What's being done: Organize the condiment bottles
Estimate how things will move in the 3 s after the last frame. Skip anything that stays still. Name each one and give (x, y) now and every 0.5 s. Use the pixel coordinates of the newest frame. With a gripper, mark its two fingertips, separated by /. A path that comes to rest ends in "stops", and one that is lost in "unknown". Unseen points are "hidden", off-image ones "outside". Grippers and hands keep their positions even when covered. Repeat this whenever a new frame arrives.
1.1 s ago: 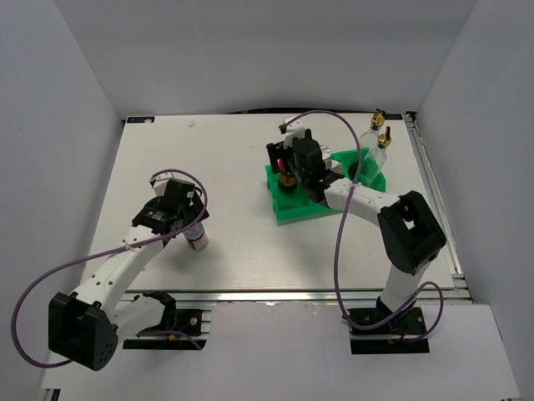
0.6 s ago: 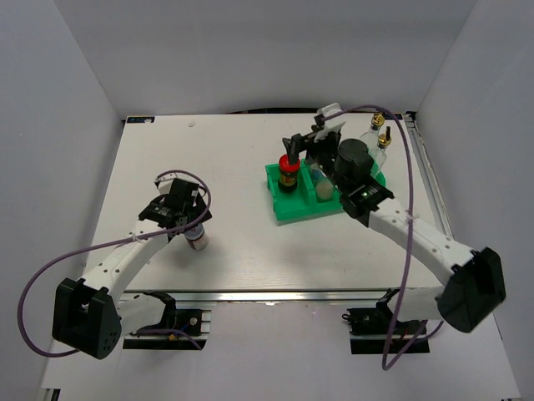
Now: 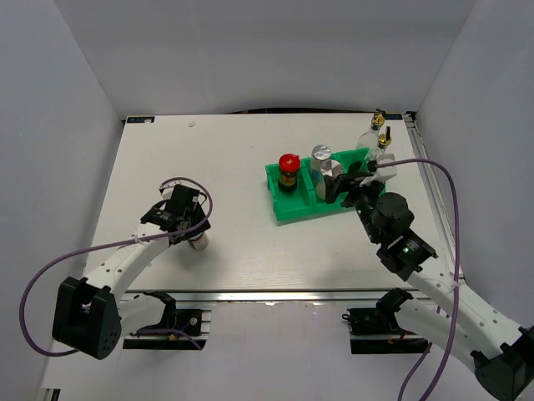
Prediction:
small spice jar with white lid: (196, 236) (219, 226) (275, 197) (294, 191) stops
robot's left gripper: (185, 235)/(205, 226) (208, 220)/(228, 214) (279, 184)/(299, 184) (286, 184)/(306, 186) (281, 185)/(301, 187) (281, 187)/(303, 189) (280, 179)/(306, 181)
robot's right gripper: (326, 174)/(354, 171) (363, 186)/(392, 194) (377, 191)/(406, 202) stops

